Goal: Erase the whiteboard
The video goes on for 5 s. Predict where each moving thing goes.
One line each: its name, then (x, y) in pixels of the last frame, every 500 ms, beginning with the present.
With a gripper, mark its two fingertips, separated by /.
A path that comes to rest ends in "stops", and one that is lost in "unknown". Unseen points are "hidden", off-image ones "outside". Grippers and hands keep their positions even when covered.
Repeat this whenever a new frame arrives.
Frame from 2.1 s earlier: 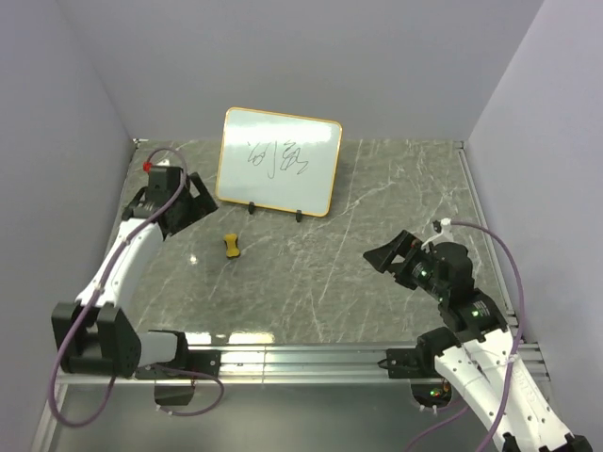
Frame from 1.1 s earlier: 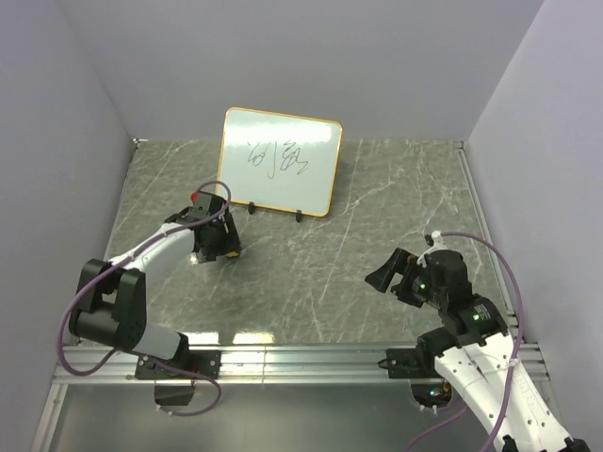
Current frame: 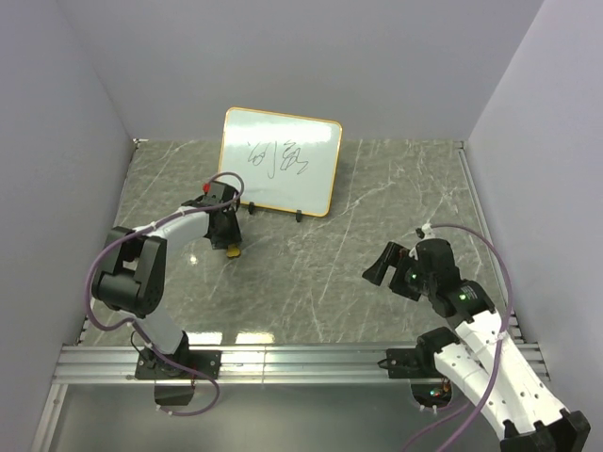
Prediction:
yellow bone-shaped eraser: (232, 246) (232, 245) (234, 234) (235, 233) (238, 230) (238, 229) (243, 224) (267, 210) (289, 193) (288, 187) (275, 180)
robot's left gripper: (227, 246)/(238, 243) (233, 245)/(233, 245) (235, 235)/(236, 235) (236, 232)/(237, 231) (238, 229)/(239, 229) (238, 229)/(239, 229) (241, 222)/(242, 222) (270, 211)/(271, 211) (291, 193)/(292, 193) (286, 185)/(287, 185) (276, 180)/(276, 180)
robot's right gripper: (365, 273)/(389, 284) (345, 211)/(367, 221) (346, 151)/(362, 163) (332, 129)/(343, 141) (320, 139)/(325, 149) (317, 162)/(318, 163) (315, 179)/(316, 179) (306, 187)/(306, 187) stops

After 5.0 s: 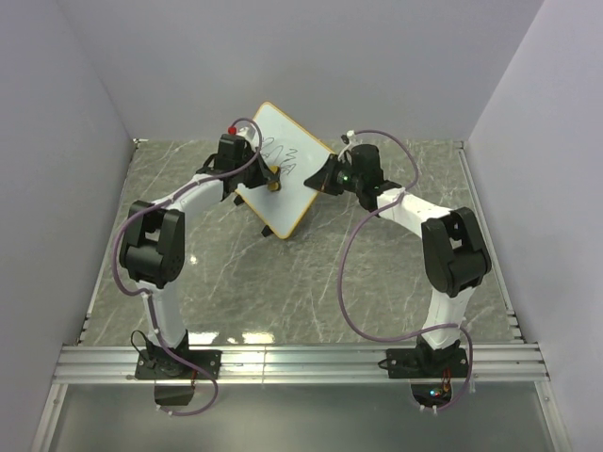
yellow bone-shaped eraser: (274, 179) (284, 180) (283, 178) (268, 175) (266, 174) (294, 172) (295, 167) (254, 167) (267, 163) (301, 155) (269, 151)
robot's left gripper: (276, 180)/(277, 180) (289, 182)/(290, 182) (286, 180)/(286, 180) (270, 178)/(271, 178) (257, 177)/(258, 177) (291, 174)/(292, 174) (298, 169)/(299, 169) (249, 172)/(249, 172) (268, 163)/(268, 163) (308, 158)/(308, 158) (270, 153)/(271, 153)

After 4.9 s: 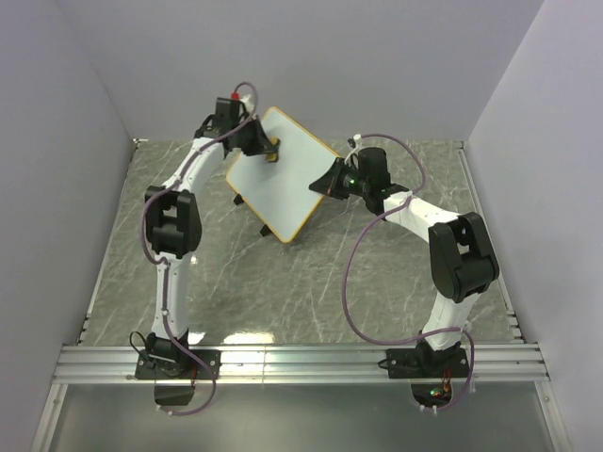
yellow bone-shaped eraser: (272, 150) (261, 151) (277, 142) (291, 135) (263, 132) (261, 136) (280, 137) (230, 145) (220, 222) (218, 234) (219, 235)
robot's left gripper: (275, 152)/(276, 152) (256, 156)/(257, 156) (280, 144)/(280, 144) (297, 137)/(298, 137) (259, 135)/(260, 135) (259, 141)/(259, 141) (283, 135)/(284, 135) (231, 144)/(232, 143) (221, 226)/(222, 226) (219, 234)/(220, 233) (219, 235)/(220, 235)
robot's right gripper: (312, 189)/(312, 189) (311, 189)/(311, 189) (311, 189)/(311, 189) (311, 189)/(311, 189) (310, 189)/(310, 189) (308, 187)/(309, 187) (308, 187)/(309, 187) (306, 188)/(307, 188) (309, 204)/(314, 206) (315, 225)/(330, 227) (313, 230)/(331, 232)

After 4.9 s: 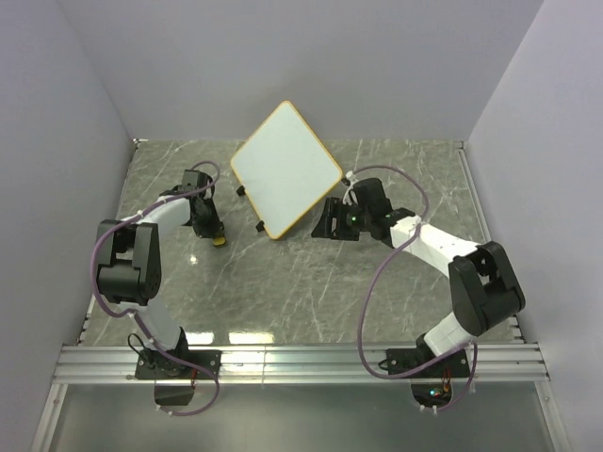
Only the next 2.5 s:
robot's left gripper: (219, 235)/(220, 235) (206, 240)/(234, 229) (206, 212)/(237, 202) (192, 217)/(224, 206) (200, 218)/(231, 208) (202, 189)/(233, 180)
robot's right gripper: (313, 232)/(331, 235) (317, 227)/(340, 229) (339, 212)/(365, 214) (349, 229)/(373, 233) (348, 227)/(372, 231) (344, 225)/(368, 228)

